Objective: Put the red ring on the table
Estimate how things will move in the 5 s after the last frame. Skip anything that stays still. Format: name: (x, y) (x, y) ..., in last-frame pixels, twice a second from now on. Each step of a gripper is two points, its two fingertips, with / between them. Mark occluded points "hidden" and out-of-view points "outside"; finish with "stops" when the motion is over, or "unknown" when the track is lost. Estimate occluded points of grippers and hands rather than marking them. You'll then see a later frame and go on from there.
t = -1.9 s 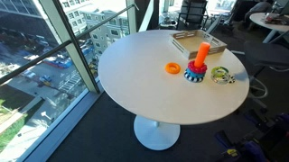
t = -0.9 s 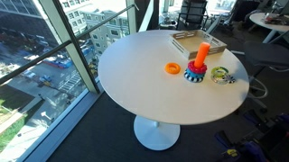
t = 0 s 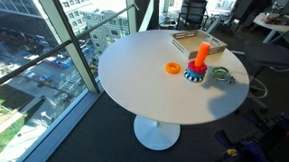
gripper: (247, 26)/(234, 30) (238, 38)/(225, 44) (237, 40)/(225, 46) (225, 49)/(213, 55) (219, 58)/(206, 63) (216, 63)/(202, 68) (213, 66)/(199, 70) (210, 69)/(196, 73) (209, 68)/(195, 71) (208, 67)/(194, 71) (205, 67)/(195, 70)

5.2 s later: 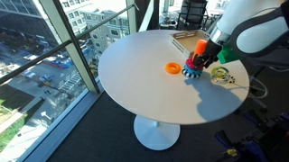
red ring: (195, 63) (197, 58) (200, 50) (203, 40) (202, 38) (194, 46) (192, 57) (191, 67) (189, 75) (189, 81) (189, 83)
gripper: (205, 67)/(195, 70) (207, 63)/(196, 65) (211, 55)/(200, 57) (216, 45)/(204, 46) (215, 40)/(204, 41) (207, 50)/(197, 53) (206, 61)/(197, 66) (204, 70)/(196, 75) (200, 77)/(192, 82) (201, 82)/(191, 88) (210, 78)/(198, 84)

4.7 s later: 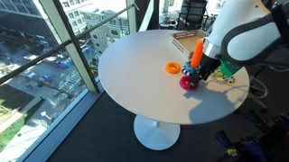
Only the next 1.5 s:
gripper: (204, 80)/(192, 87) (217, 73)/(204, 79) (231, 60)/(217, 66) (243, 45)/(228, 50)

